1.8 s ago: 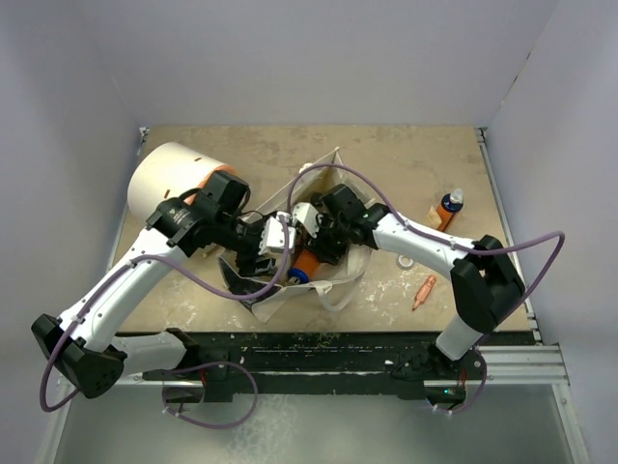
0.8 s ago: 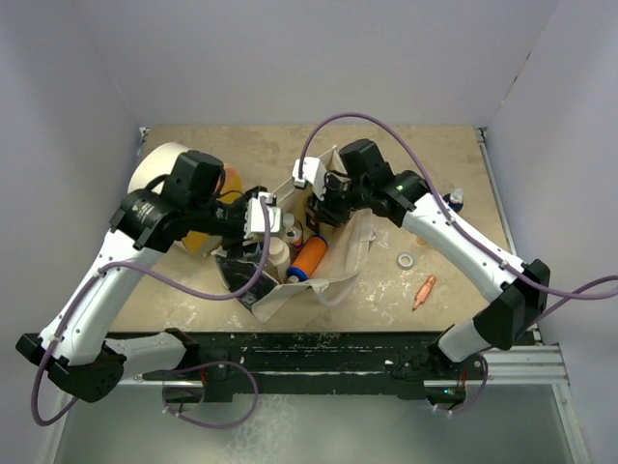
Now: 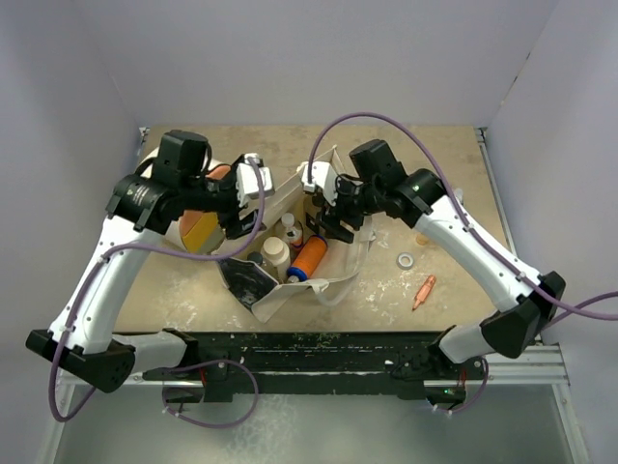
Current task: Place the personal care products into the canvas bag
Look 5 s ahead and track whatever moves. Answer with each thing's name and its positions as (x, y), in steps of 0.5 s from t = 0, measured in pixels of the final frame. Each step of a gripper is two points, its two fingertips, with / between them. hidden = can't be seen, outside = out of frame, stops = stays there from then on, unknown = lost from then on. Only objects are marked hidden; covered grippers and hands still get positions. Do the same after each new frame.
robot's left gripper: (262, 193)/(267, 226) (306, 256)/(297, 281) (315, 307)/(303, 323) (323, 296)/(310, 318) (312, 283)/(301, 307) (303, 309)/(299, 314) (304, 310)/(301, 313) (290, 304)/(289, 306) (291, 299)/(290, 301) stops
robot's right gripper: (325, 234)/(331, 207) (320, 246)/(329, 222) (324, 244)/(333, 224) (326, 257)/(333, 237) (323, 250)/(330, 231) (324, 250)/(331, 232) (320, 260)/(327, 237) (315, 261)/(313, 232) (317, 265)/(307, 238) (314, 272)/(300, 248) (313, 276)/(298, 254)

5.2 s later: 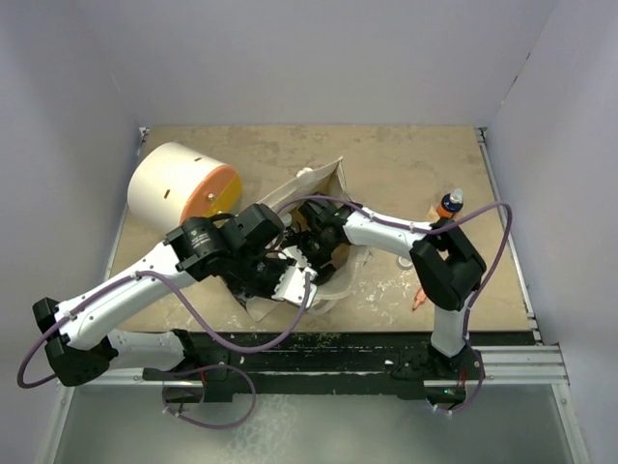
orange pump bottle with blue top: hidden hidden (309, 263) (310, 261) (313, 253) (314, 236) (312, 225) (311, 220) (310, 219) (305, 226) (304, 229)
robot's left gripper: (288, 298)/(287, 300) (282, 301)/(281, 303) (279, 304)/(278, 306) (277, 305)/(276, 308) (277, 304)/(276, 306) (280, 291)/(277, 300) (289, 238)/(284, 271) (271, 197)/(278, 232) (269, 206)/(275, 239) (280, 210)/(283, 233) (277, 218)/(280, 235)
robot's right gripper: (313, 279)/(296, 258) (308, 278)/(295, 263) (308, 279)/(295, 264) (312, 274)/(301, 257) (314, 265)/(305, 247) (313, 249)/(308, 229) (308, 239)/(306, 217) (306, 235)/(306, 214) (308, 233)/(308, 209) (303, 240)/(301, 216) (303, 243)/(301, 219)

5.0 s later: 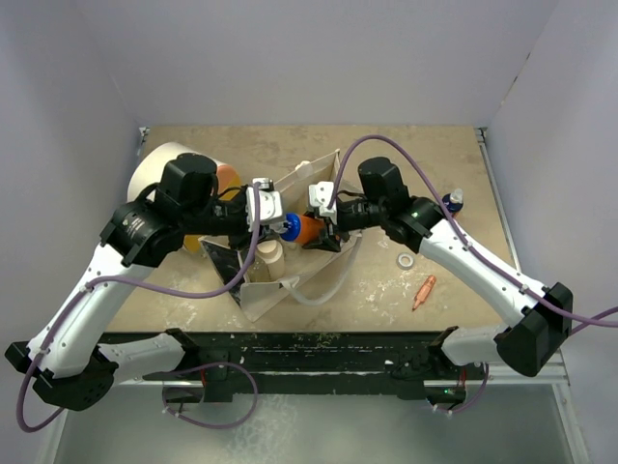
orange pump bottle with blue top: (304, 229) (303, 230) (300, 229) (285, 240) (292, 229) (302, 224) (310, 221) (311, 231) (311, 234) (311, 238) hidden
robot's left gripper: (277, 219)/(279, 235) (277, 221)/(278, 229) (284, 216)/(285, 224) (293, 210)/(295, 216) (295, 200)/(297, 207) (305, 194)/(308, 200) (312, 191)/(314, 197) (310, 203)/(312, 209) (316, 209)/(317, 214) (316, 214)/(318, 220) (317, 226)/(318, 232)
robot's right gripper: (303, 244)/(301, 219) (302, 244)/(300, 220) (302, 246)/(300, 222) (297, 241)/(297, 212) (301, 234)/(304, 205) (324, 205)/(334, 179) (342, 188)/(359, 164) (343, 185)/(343, 184) stops

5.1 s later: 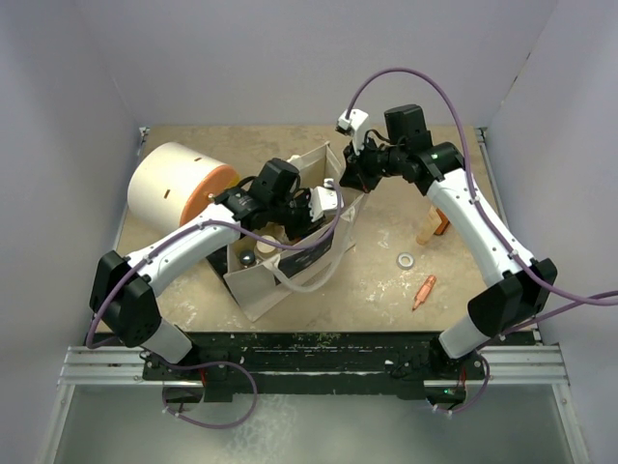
robot's left gripper: (318, 227)/(319, 233) (320, 228)/(321, 235) (319, 212)/(324, 234) (306, 176)/(317, 211) (289, 146)/(309, 183) (248, 147)/(273, 181) (240, 165)/(263, 197) (231, 152)/(256, 186) (231, 153)/(255, 187) (227, 153)/(252, 187) (221, 155)/(246, 190)
robot's right gripper: (341, 181)/(342, 181) (338, 183)/(346, 172) (340, 181)/(357, 159) (361, 164)/(386, 141) (404, 154)/(435, 137) (460, 171)/(491, 159) (453, 200)/(478, 190) (450, 200)/(467, 194) (455, 194)/(462, 191) (455, 195)/(464, 192) (459, 191)/(462, 190)

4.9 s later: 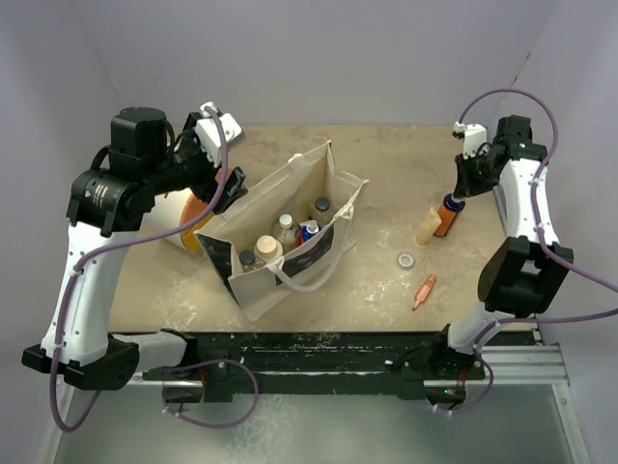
orange pump bottle with blue top: (447, 214) (440, 174) (418, 152) (383, 154) (345, 164) (297, 182) (268, 201) (256, 214) (247, 226) (248, 237) (248, 246)
robot's left gripper: (222, 154)/(247, 189) (217, 158)/(243, 192) (220, 172)/(243, 204) (221, 188)/(240, 219) (205, 177)/(227, 209) (191, 187)/(206, 225) (213, 210)/(218, 243) (226, 233)/(227, 254) (224, 247)/(224, 247) (222, 243)/(222, 243) (221, 243)/(221, 243)
robot's right gripper: (459, 194)/(461, 193) (449, 157)/(454, 154) (423, 127)/(427, 124) (418, 114)/(423, 109) (355, 128)/(359, 122) (291, 152)/(293, 147) (259, 170)/(261, 165) (251, 177)/(253, 173) (238, 190)/(240, 186) (233, 200)/(235, 197) (229, 213)/(231, 210)

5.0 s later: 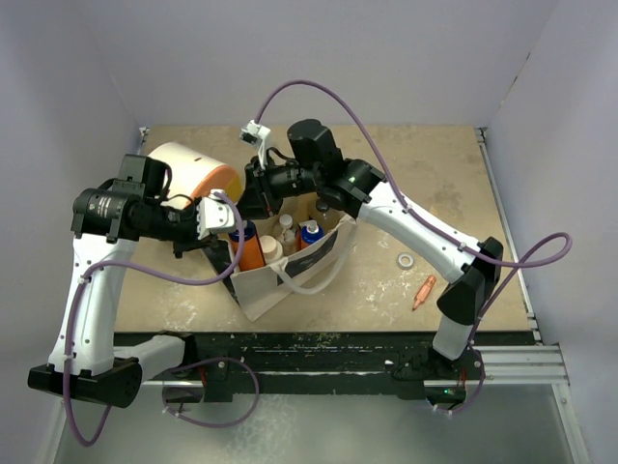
orange pump bottle with blue top: (248, 246) (250, 251) (260, 252) (272, 252) (282, 254) (288, 260) stops
robot's left gripper: (221, 243)/(221, 243) (223, 244)/(223, 244) (224, 248)/(224, 248) (224, 249)/(224, 249) (224, 250)/(224, 250) (225, 250)/(225, 250) (231, 242)/(232, 257) (236, 227)/(240, 259) (266, 251)/(260, 284) (268, 282)/(264, 297) (267, 287)/(267, 287)
robot's right gripper: (230, 215)/(232, 212) (231, 221)/(232, 218) (240, 231)/(239, 226) (257, 227)/(256, 222) (269, 231)/(268, 226) (275, 245)/(274, 240) (281, 247)/(280, 243) stops

